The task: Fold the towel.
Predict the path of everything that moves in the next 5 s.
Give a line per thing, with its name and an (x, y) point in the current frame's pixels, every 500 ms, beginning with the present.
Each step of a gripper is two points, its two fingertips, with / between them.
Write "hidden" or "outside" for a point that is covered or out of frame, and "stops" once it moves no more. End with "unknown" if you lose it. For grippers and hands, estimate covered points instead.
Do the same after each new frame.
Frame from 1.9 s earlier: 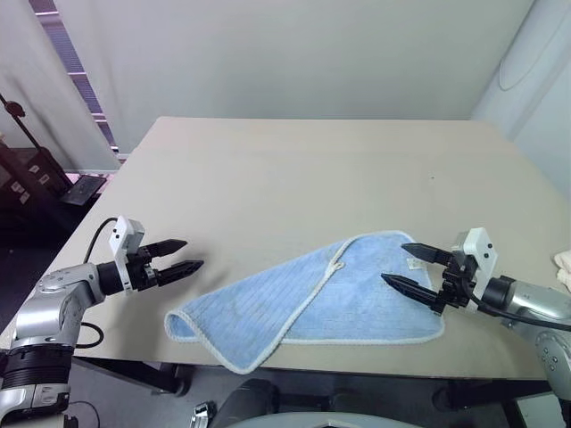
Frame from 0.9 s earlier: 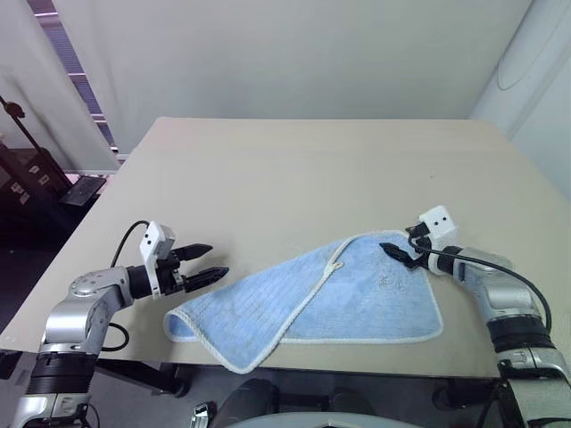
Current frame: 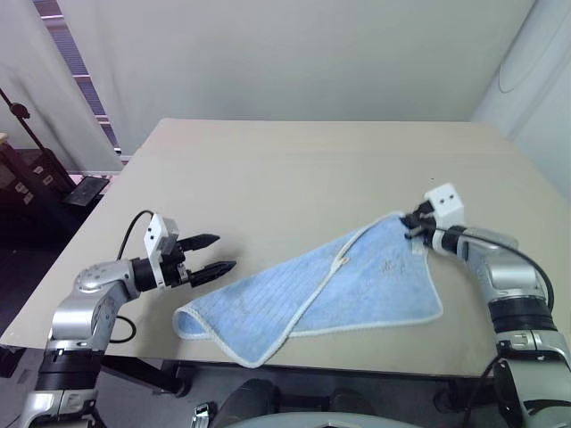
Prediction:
light blue towel: (319, 290) (342, 244) (344, 239) (347, 238) (347, 238) (347, 238) (349, 238) (350, 238) (335, 241) (329, 198) (332, 129)
left gripper: (220, 237)/(236, 262) (286, 227)/(294, 267) (322, 264)/(330, 300) (321, 291)/(326, 326) (320, 288)/(323, 315) (312, 298)/(313, 311) (312, 297)/(311, 309) (312, 297)/(312, 307) (274, 231)/(275, 235) (258, 147)/(258, 150) (223, 85)/(224, 88)
right gripper: (401, 217)/(399, 219) (421, 157)/(418, 160) (430, 163)/(426, 166) (432, 159)/(428, 161) (435, 156)/(432, 159) (435, 157)/(431, 160) (434, 159)/(431, 162) (434, 160)/(431, 163) (444, 170)/(441, 173) (450, 161)/(446, 164) (461, 92)/(458, 95)

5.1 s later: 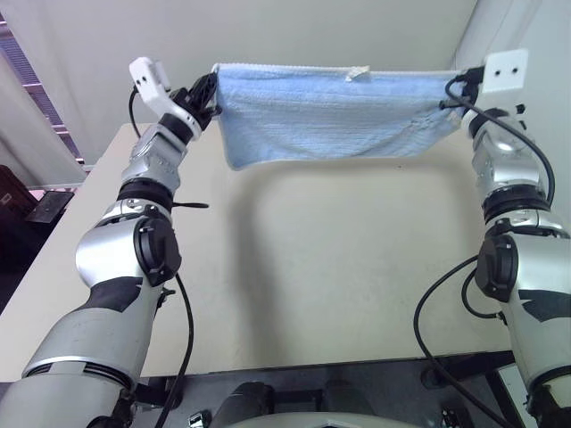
light blue towel: (334, 114) (329, 198) (333, 246) (330, 278) (323, 274) (313, 269) (308, 265) (317, 265) (321, 266) stops
left gripper: (215, 73)/(217, 77) (211, 182)/(212, 185) (202, 243)/(203, 247) (193, 283)/(195, 287) (191, 274)/(194, 278) (184, 267)/(186, 269) (191, 246)/(194, 249) (207, 241)/(210, 243) (214, 233)/(221, 239) (214, 227)/(228, 236) (223, 223)/(239, 235)
right gripper: (464, 75)/(460, 78) (441, 176)/(436, 179) (460, 242)/(455, 245) (464, 289)/(459, 292) (434, 261)/(429, 264) (403, 240)/(399, 243) (407, 243)/(402, 246) (420, 246)/(416, 249) (420, 246)/(412, 250) (414, 247)/(401, 254) (423, 255)/(409, 253)

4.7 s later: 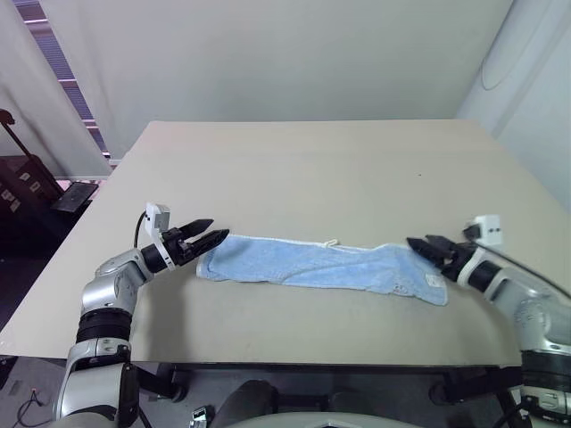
light blue towel: (323, 267) (323, 267) (323, 267) (328, 266) (341, 270) (375, 274) (347, 274) (330, 275) stops
left gripper: (214, 220)/(230, 230) (229, 224)/(244, 239) (244, 228)/(259, 247) (243, 227)/(258, 245) (240, 226)/(256, 244) (238, 226)/(254, 243) (238, 224)/(255, 242) (237, 223)/(254, 241) (246, 216)/(260, 232) (285, 208)/(290, 220) (334, 252)/(338, 259)
right gripper: (425, 235)/(406, 238) (421, 268)/(411, 262) (418, 300)/(417, 286) (432, 289)/(428, 269) (447, 280)/(445, 277) (497, 276)/(494, 273) (413, 277)/(409, 276) (357, 277)/(350, 281) (369, 253)/(355, 262) (398, 225)/(386, 231) (388, 239)/(381, 242)

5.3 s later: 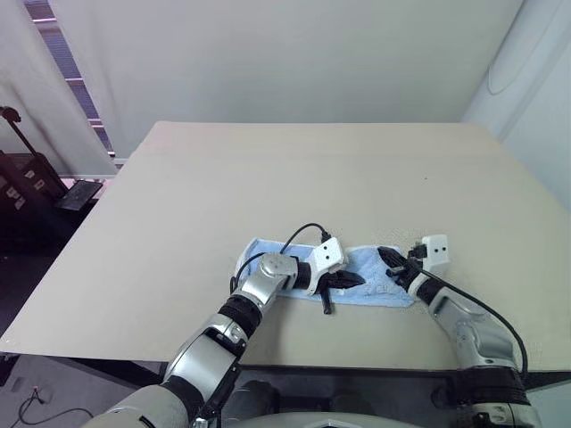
light blue towel: (327, 275) (325, 274) (324, 274) (324, 274) (324, 274) (331, 275) (335, 275) (333, 275) (329, 274) (351, 269) (370, 269)
left gripper: (364, 279)/(366, 283) (345, 239)/(351, 250) (303, 214)/(314, 232) (240, 256)/(249, 255) (226, 279)/(238, 263) (240, 282)/(254, 257) (250, 279)/(264, 254) (267, 276)/(270, 271) (260, 276)/(263, 273) (322, 259)/(324, 257) (383, 267)/(386, 265)
right gripper: (381, 247)/(377, 249) (378, 239)/(368, 244) (376, 227)/(359, 236) (362, 218)/(345, 224) (357, 229)/(339, 238) (360, 243)/(343, 263) (367, 241)/(347, 259) (368, 243)/(347, 258) (369, 249)/(348, 267) (404, 253)/(380, 264) (444, 265)/(414, 271)

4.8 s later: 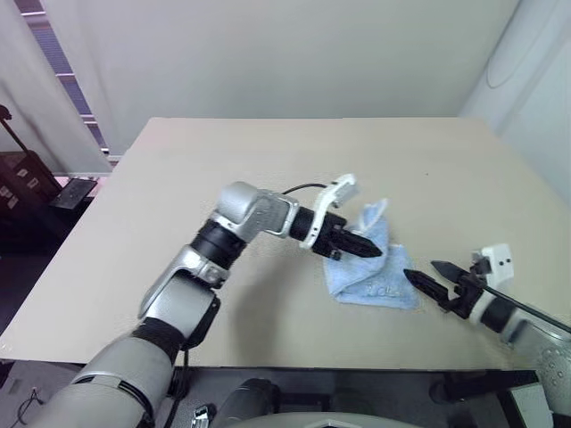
light blue towel: (369, 266) (371, 273) (373, 273) (374, 273) (375, 273) (375, 273) (375, 273) (373, 273) (367, 274) (398, 240) (477, 229)
left gripper: (380, 255)/(383, 253) (388, 285)/(391, 284) (374, 270)/(376, 270) (359, 254)/(362, 256) (357, 250)/(359, 254) (346, 245)/(352, 257) (323, 233)/(335, 253) (312, 228)/(327, 253) (315, 231)/(331, 255) (315, 230)/(331, 254) (316, 227)/(333, 250)
right gripper: (430, 261)/(402, 269) (464, 270)/(431, 274) (439, 256)/(418, 260) (415, 243)/(404, 246) (392, 249)/(387, 252) (392, 258)/(379, 265) (403, 262)/(393, 261) (399, 275)/(392, 269) (384, 285)/(379, 283) (411, 250)/(407, 247) (482, 233)/(479, 231)

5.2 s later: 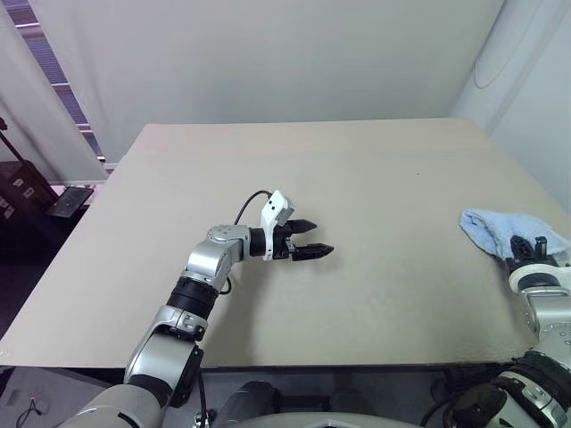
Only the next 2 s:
light blue towel: (515, 236) (513, 242) (510, 245) (502, 242) (510, 245)
left gripper: (318, 226)/(335, 248) (312, 222)/(329, 244) (304, 218)/(321, 240) (280, 209)/(294, 233) (247, 219)/(258, 252)
right gripper: (516, 239)/(513, 236) (517, 268)/(512, 255) (517, 297)/(509, 271) (476, 209)/(435, 226) (379, 247)/(360, 276)

